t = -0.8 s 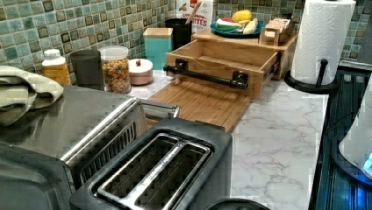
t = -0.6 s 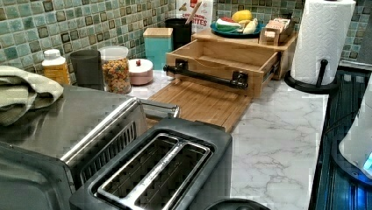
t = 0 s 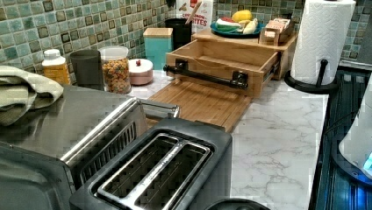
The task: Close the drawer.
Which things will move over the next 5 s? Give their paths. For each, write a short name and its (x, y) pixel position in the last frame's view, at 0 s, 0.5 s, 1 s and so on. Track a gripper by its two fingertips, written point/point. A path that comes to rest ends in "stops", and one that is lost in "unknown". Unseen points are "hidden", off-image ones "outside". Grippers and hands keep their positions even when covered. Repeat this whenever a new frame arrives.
wooden drawer with black handle: (221, 66) (221, 66) (221, 66) (221, 66) (221, 66) (223, 65) (228, 61) (234, 57) (237, 54) (240, 53) (240, 52)
black robot gripper: (169, 8)/(172, 7) (169, 25)/(172, 24) (172, 49)/(176, 49) (176, 71)/(180, 70) (187, 84)/(190, 84) (192, 83)/(196, 82) (200, 77)/(204, 77) (208, 72)/(212, 71) (214, 68)/(217, 67) (218, 64)/(222, 63) (219, 63)/(223, 63)

